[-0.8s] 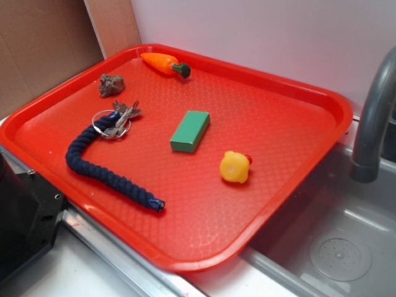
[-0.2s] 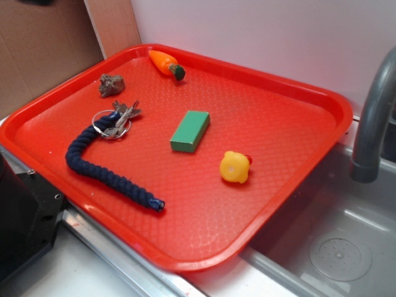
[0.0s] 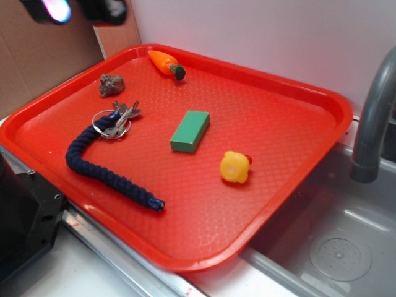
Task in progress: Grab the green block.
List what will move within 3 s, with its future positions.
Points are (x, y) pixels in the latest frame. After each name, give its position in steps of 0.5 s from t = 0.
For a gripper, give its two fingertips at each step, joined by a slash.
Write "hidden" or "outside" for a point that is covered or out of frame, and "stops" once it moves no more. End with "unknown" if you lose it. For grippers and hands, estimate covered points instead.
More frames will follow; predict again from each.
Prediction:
green block: (191, 131) (191, 131) (191, 131) (191, 131) (190, 130) (185, 128) (171, 125)
robot's right gripper: (76, 27)/(120, 28) (148, 96)/(193, 103) (149, 97)/(195, 104) (166, 123)/(208, 135) (169, 131)/(210, 143) (194, 120)/(227, 129) (164, 86)/(191, 99)

